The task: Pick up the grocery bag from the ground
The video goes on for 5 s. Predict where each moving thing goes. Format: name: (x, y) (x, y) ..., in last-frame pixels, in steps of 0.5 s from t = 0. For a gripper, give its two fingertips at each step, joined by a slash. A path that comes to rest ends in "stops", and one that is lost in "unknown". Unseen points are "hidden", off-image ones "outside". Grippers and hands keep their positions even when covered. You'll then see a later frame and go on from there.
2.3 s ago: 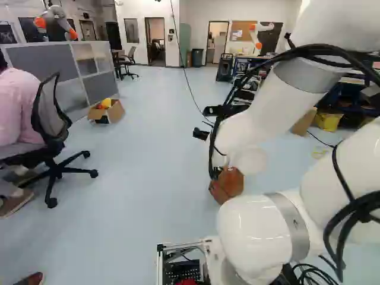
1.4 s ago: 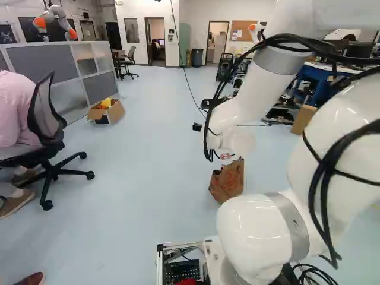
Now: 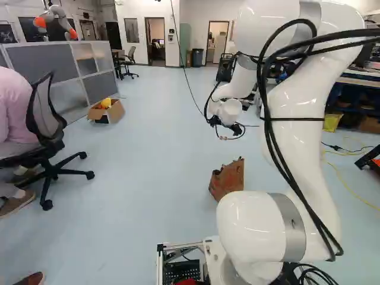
black two-finger gripper: (209, 122)/(236, 134) (212, 127)/(233, 138) (214, 131)/(231, 143) (216, 136)/(229, 150) (219, 143)/(232, 157) (224, 150)/(237, 163) (224, 157)/(238, 170) (224, 163)/(237, 175) (227, 167)/(234, 175) (229, 169)/(232, 172) (230, 169)/(232, 171)

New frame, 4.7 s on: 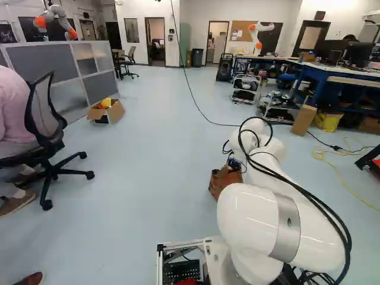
brown paper grocery bag: (226, 183) (227, 183) (231, 181) (235, 179) (241, 174) (245, 166) (246, 155) (244, 144) (243, 141) (241, 139) (237, 137)
black two-finger gripper: (230, 169)/(232, 171) (231, 169)/(232, 171) (234, 169)/(236, 171) (237, 167)/(239, 169) (242, 162)/(243, 163) (246, 150)/(248, 152) (249, 137)/(251, 139) (248, 127)/(250, 128) (247, 124)/(249, 126) (245, 122)/(247, 124) (241, 120)/(243, 121)

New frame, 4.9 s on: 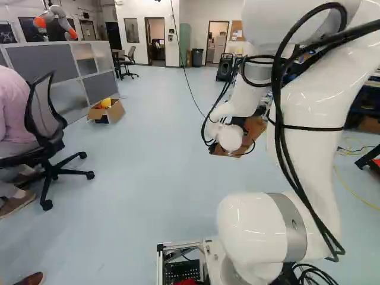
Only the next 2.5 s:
brown paper grocery bag: (239, 137) (228, 137) (217, 138) (208, 139) (206, 138) (205, 137)
black two-finger gripper: (243, 121)/(246, 122) (232, 118)/(234, 119) (220, 116)/(222, 117) (210, 114)/(213, 115) (208, 113)/(210, 114) (206, 113)/(208, 113)

